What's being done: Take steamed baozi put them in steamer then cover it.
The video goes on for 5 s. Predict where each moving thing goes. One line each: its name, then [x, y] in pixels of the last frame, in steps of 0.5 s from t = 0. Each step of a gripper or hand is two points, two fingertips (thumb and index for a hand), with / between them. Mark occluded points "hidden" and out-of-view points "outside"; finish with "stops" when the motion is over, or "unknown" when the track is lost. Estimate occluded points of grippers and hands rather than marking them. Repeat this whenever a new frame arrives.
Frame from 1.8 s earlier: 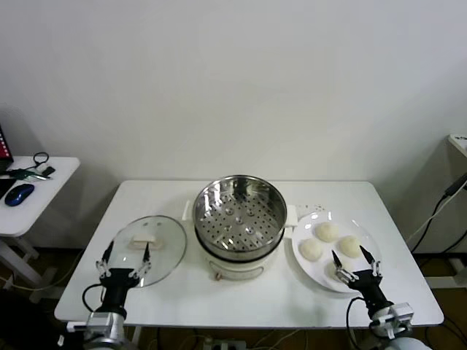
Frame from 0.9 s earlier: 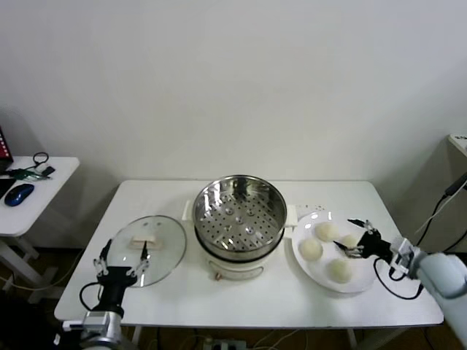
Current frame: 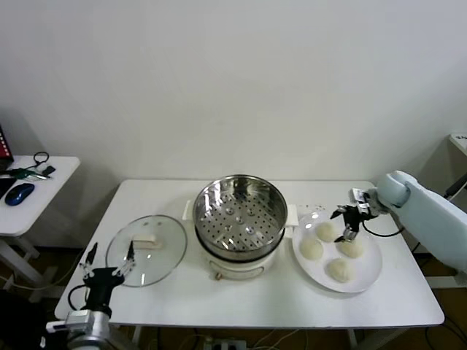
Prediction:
white baozi: [327, 232] [327, 232] [326, 231] [327, 229] [322, 205] [294, 174] [252, 172] [240, 192] [240, 199] stops
robot's left gripper: [94, 243]/[129, 241] [86, 246]/[121, 243] [82, 247]/[118, 244] [79, 248]/[115, 244] [79, 249]/[115, 246] [83, 250]/[119, 247] [85, 249]/[121, 247] [87, 250]/[123, 249] [93, 249]/[129, 249] [96, 249]/[131, 249] [96, 246]/[132, 246]
robot's right gripper: [331, 220]/[335, 242] [329, 219]/[334, 241] [327, 223]/[332, 243] [328, 221]/[333, 238] [318, 190]/[327, 207] [275, 162]/[294, 175] [236, 175]/[258, 179] [231, 196]/[253, 197] [231, 203]/[256, 203] [233, 195]/[259, 197] [265, 180]/[288, 197]

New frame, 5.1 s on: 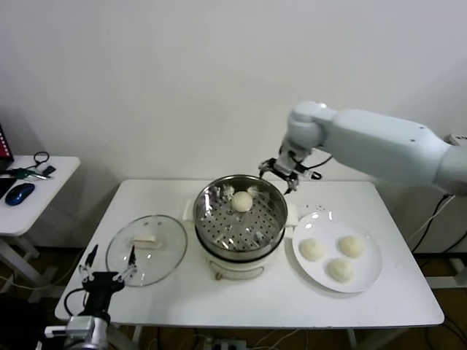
white baozi: [312, 249] [312, 249] [312, 249] [311, 249] [311, 249] [304, 235] [285, 202] [267, 168] [223, 189] [217, 212] [219, 221]
robot's left gripper: [96, 244]/[132, 245] [93, 243]/[129, 243] [92, 247]/[128, 247] [92, 250]/[128, 249] [91, 251]/[127, 250] [93, 251]/[129, 250] [97, 250]/[133, 250] [98, 252]/[134, 252] [94, 254]/[131, 254] stops
robot's right gripper: [276, 182]/[297, 202] [316, 214]/[327, 239] [321, 235]/[329, 259] [314, 240]/[320, 263] [312, 241]/[316, 261] [316, 226]/[320, 245] [307, 177]/[310, 196] [259, 163]/[262, 182] [224, 186]/[227, 206] [220, 207]/[224, 226] [222, 210]/[227, 233]

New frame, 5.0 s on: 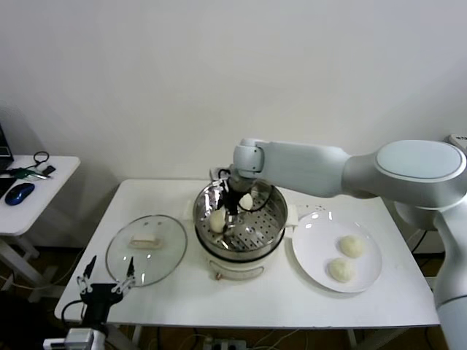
white baozi: [341, 270] [341, 270] [341, 270] [341, 270] [341, 270] [341, 270] [341, 270] [338, 249] [326, 212] [283, 189] [252, 213]
robot's left gripper: [94, 256]/[130, 256] [95, 255]/[131, 255] [98, 253]/[134, 254] [96, 254]/[133, 255] [96, 257]/[132, 258] [96, 260]/[132, 260] [97, 261]/[133, 262] [97, 261]/[133, 262] [96, 261]/[132, 262] [97, 265]/[133, 266] [92, 268]/[128, 268]
robot's right gripper: [222, 210]/[227, 233] [235, 197]/[241, 220] [285, 192]/[293, 216] [324, 224]/[334, 249] [337, 252]/[348, 278] [341, 258]/[351, 283] [339, 259]/[348, 281] [336, 250]/[346, 269] [318, 199]/[335, 214] [269, 182]/[291, 190] [238, 214]/[261, 216]

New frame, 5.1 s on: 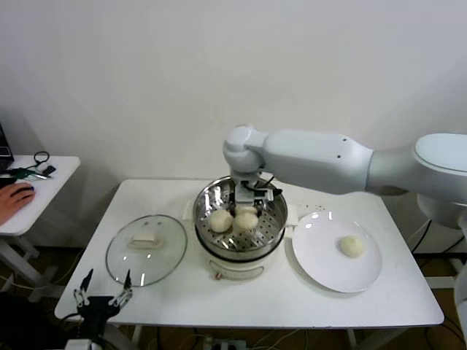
white baozi: [247, 219] [245, 236] stops
white baozi: [352, 246] [352, 246] [352, 246] [352, 246] [352, 246] [352, 246] [351, 246] [351, 246] [350, 242] [340, 222] [309, 186]
robot's left gripper: [91, 269]/[128, 269] [91, 269]/[127, 269] [91, 267]/[127, 267] [92, 263]/[128, 263] [94, 257]/[130, 258] [95, 255]/[132, 256] [96, 256]/[132, 257] [97, 257]/[133, 258] [97, 256]/[133, 258] [99, 257]/[135, 259] [107, 255]/[142, 258]
robot's right gripper: [237, 221]/[260, 222] [235, 239]/[260, 238] [234, 230]/[263, 230] [260, 192]/[286, 205] [311, 192]/[324, 216] [345, 220]/[353, 245] [354, 233]/[361, 257] [350, 234]/[357, 257] [351, 238]/[357, 257] [341, 218]/[346, 236] [308, 177]/[312, 196]

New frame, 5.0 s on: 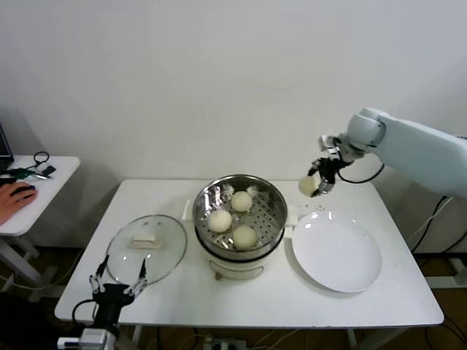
white baozi: [309, 186] [271, 184] [257, 208] [259, 211] [262, 215] stops
human hand: [9, 187]/[30, 184] [9, 187]/[30, 184] [9, 187]/[30, 184] [11, 187]/[34, 184] [13, 187]/[38, 184] [14, 187]/[39, 184] [14, 187]/[39, 184] [14, 186]/[39, 184] [16, 186]/[40, 184] [15, 186]/[39, 184] [12, 186]/[33, 184]
robot's left gripper: [107, 255]/[142, 258] [114, 251]/[149, 255] [112, 251]/[146, 256] [112, 252]/[146, 256] [112, 251]/[146, 255] [112, 249]/[147, 253] [109, 242]/[144, 247] [107, 234]/[142, 240] [104, 228]/[138, 238] [121, 227]/[139, 246] [141, 232]/[146, 251]
robot's right gripper: [308, 177]/[312, 196] [272, 178]/[275, 197] [259, 201]/[264, 220] [263, 209]/[267, 228] [265, 207]/[270, 230] [264, 198]/[270, 221] [262, 177]/[263, 202] [279, 156]/[267, 180] [311, 159]/[289, 175] [344, 186]/[318, 194] [365, 215]/[338, 220]

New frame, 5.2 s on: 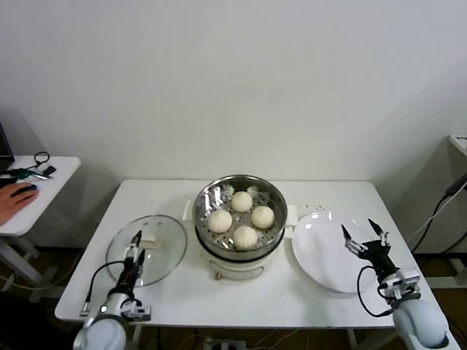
glass lid with white handle: [147, 250] [147, 250] [147, 250] [147, 249] [139, 245] [120, 237] [126, 221] [180, 206] [217, 205] [241, 206] [241, 209]
robot's left gripper: [141, 231]/[145, 249] [144, 223]/[146, 240] [144, 218]/[146, 235] [148, 220]/[149, 230] [145, 223]/[145, 224] [123, 211]/[124, 213] [116, 191]/[117, 193] [176, 174]/[176, 176] [226, 173]/[226, 175] [245, 175]/[245, 177] [242, 179]/[242, 181]
robot's right gripper: [370, 221]/[342, 226] [377, 226]/[349, 231] [376, 229]/[348, 235] [372, 229]/[345, 236] [369, 227]/[342, 234] [370, 224]/[343, 232] [366, 221]/[340, 229] [365, 217]/[338, 225] [375, 222]/[348, 229] [380, 224]/[352, 230] [379, 224]/[351, 231]

